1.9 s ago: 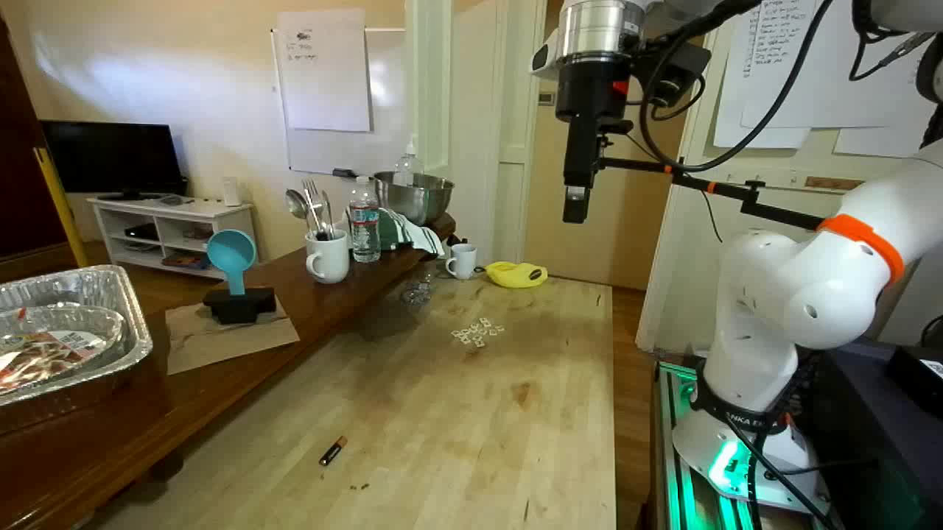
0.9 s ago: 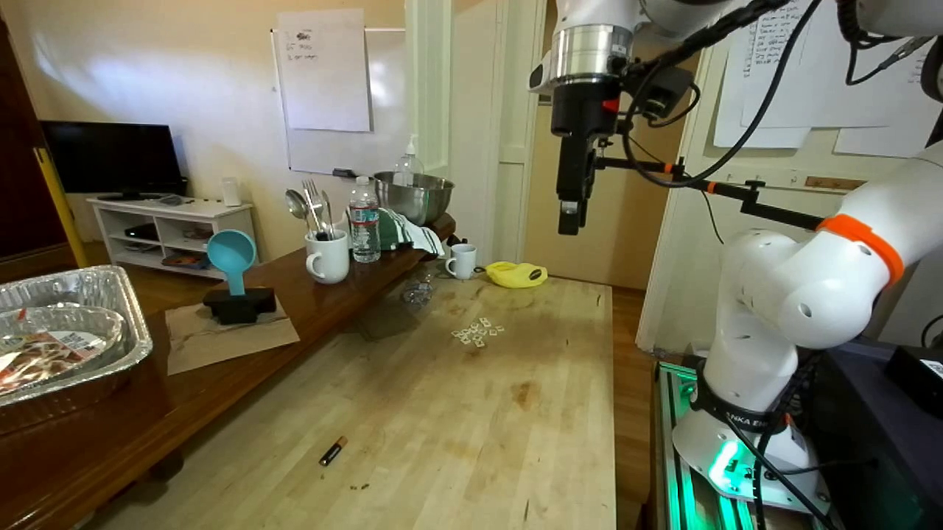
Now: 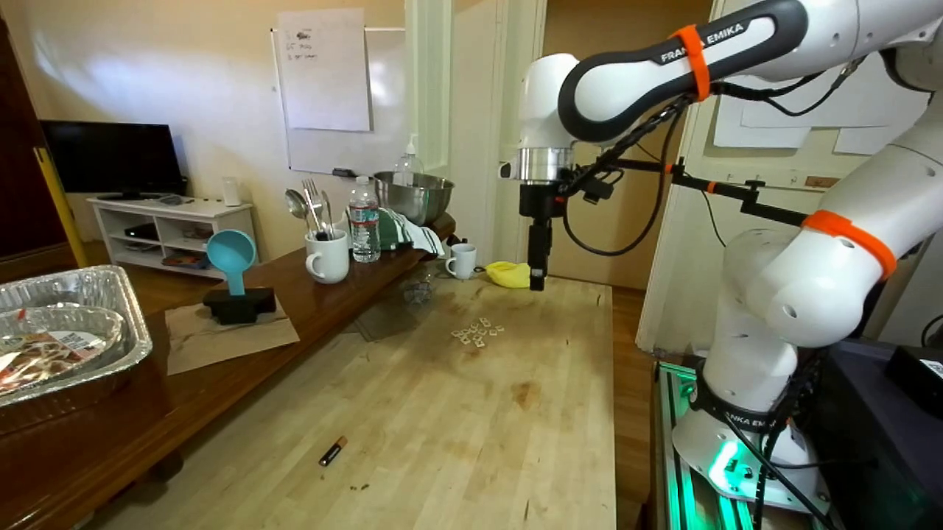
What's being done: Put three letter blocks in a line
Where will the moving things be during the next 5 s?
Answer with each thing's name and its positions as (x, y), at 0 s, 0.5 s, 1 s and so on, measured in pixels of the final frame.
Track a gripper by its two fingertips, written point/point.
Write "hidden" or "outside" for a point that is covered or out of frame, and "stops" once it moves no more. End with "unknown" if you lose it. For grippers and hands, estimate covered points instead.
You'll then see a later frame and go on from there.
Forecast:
gripper: (541, 277)/(538, 290) (537, 285)/(534, 300) (524, 278)/(533, 293) (508, 284)/(522, 300) (508, 283)/(524, 300) (509, 300)/(526, 319) (493, 310)/(506, 331) (491, 319)/(501, 339) (488, 330)/(493, 340) (486, 337)/(486, 338) (483, 341)/(483, 342)

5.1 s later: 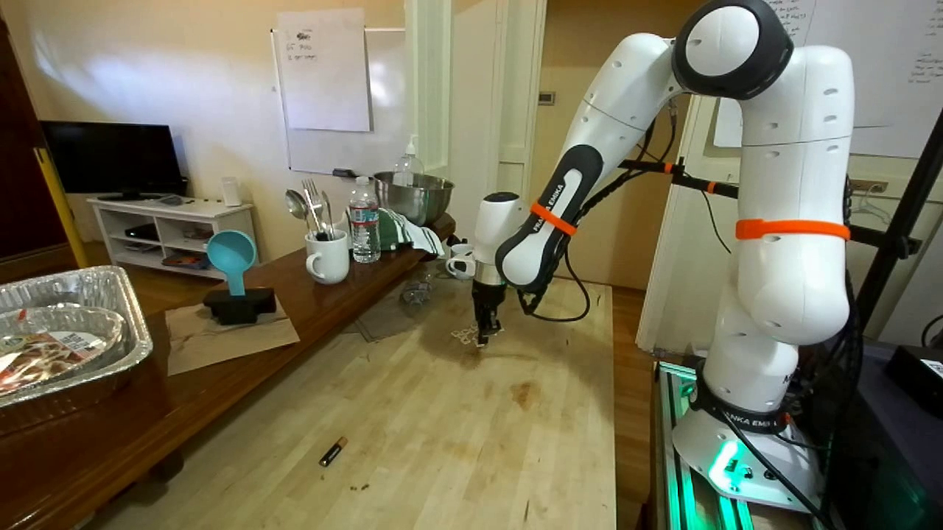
cream letter tile: (480, 344) (480, 349) (477, 358) (473, 363) (470, 368) stops
gripper: (482, 341)/(483, 342) (483, 345)/(483, 346) (480, 355)/(480, 355) (477, 358)/(477, 358) (477, 365)/(476, 365) (473, 367)/(472, 367) (469, 364)/(469, 364) (465, 344)/(465, 344) (475, 330)/(475, 331) (468, 328)/(468, 328) (464, 335)/(464, 335)

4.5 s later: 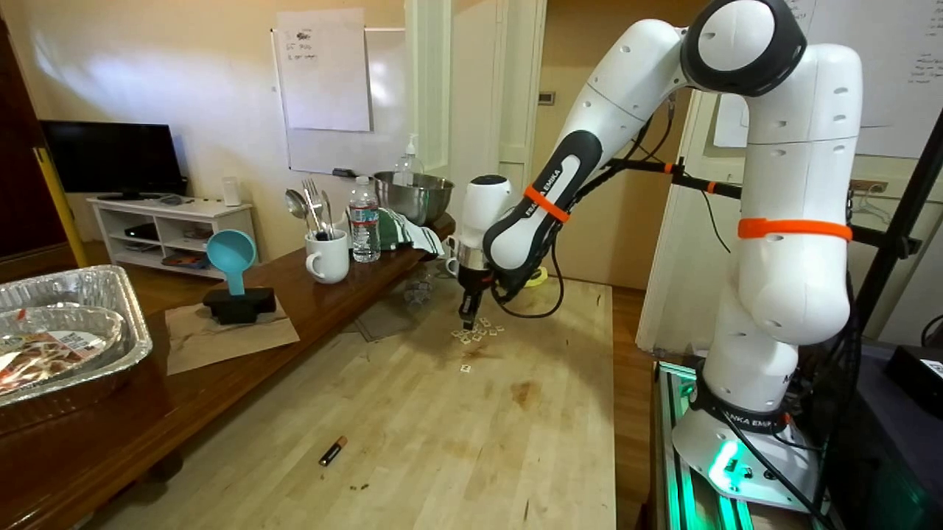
cream letter tile: (466, 340) (465, 342) (464, 343) (462, 345) (458, 351) (457, 357) (458, 362) stops
gripper: (469, 328)/(469, 328) (464, 335)/(464, 335) (463, 338)/(463, 339) (461, 341)/(461, 341) (457, 348)/(457, 349) (456, 355)/(456, 355) (457, 359)/(457, 359) stops

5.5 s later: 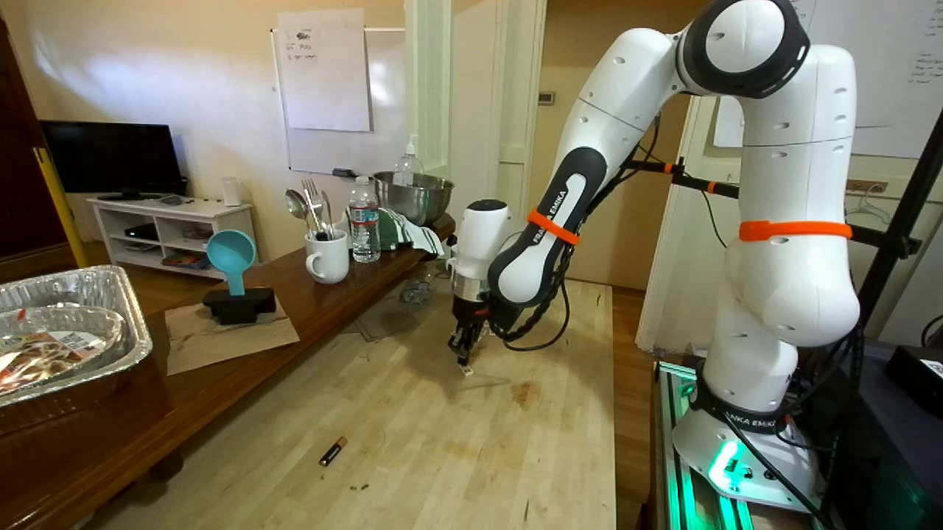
gripper: (463, 362)/(463, 363) (462, 364)/(462, 365) (462, 364)/(462, 364) (463, 365)/(463, 365) (465, 361)/(465, 361) (465, 345)/(465, 345) (472, 329)/(472, 329) (469, 321)/(469, 321) (468, 321)/(468, 321) stops

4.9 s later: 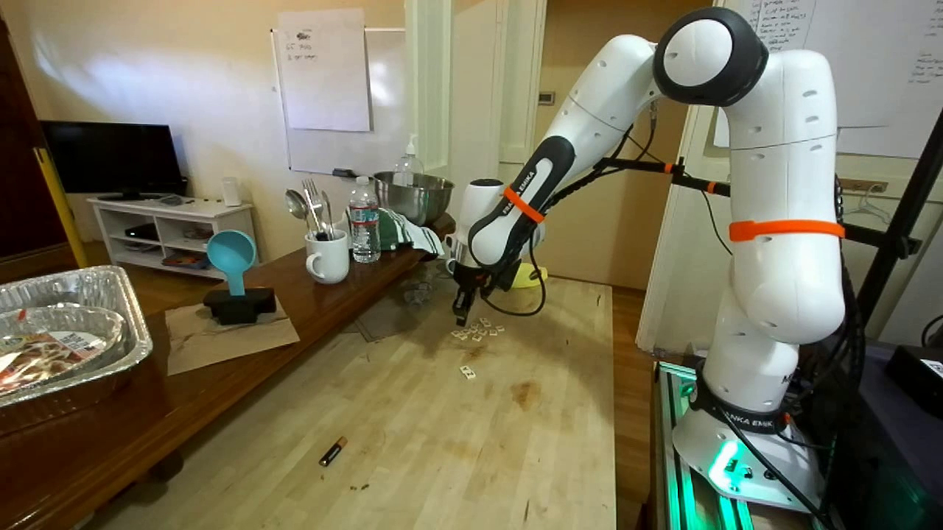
cream letter tile: (466, 331) (466, 331) (466, 331) (466, 331) (463, 327) (454, 327) (447, 328) (446, 333) (450, 341) (456, 348) (459, 351)
gripper: (461, 324)/(461, 324) (463, 325)/(463, 325) (464, 326)/(464, 326) (465, 329)/(465, 329) (464, 324)/(464, 325) (455, 322)/(455, 322) (447, 324)/(446, 324) (444, 328)/(443, 328) (451, 337)/(451, 337) (456, 344)/(456, 344) (458, 348)/(458, 348)

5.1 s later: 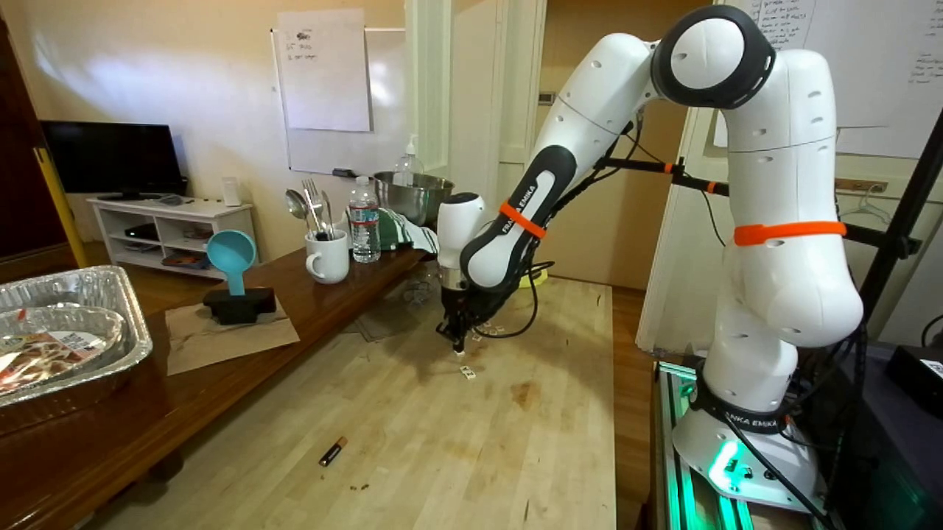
cream letter tile: (460, 352) (461, 358) (461, 362) (461, 364) (461, 364) (464, 366) stops
gripper: (459, 349)/(459, 349) (460, 354)/(460, 354) (460, 357)/(460, 357) (460, 360)/(460, 360) stops

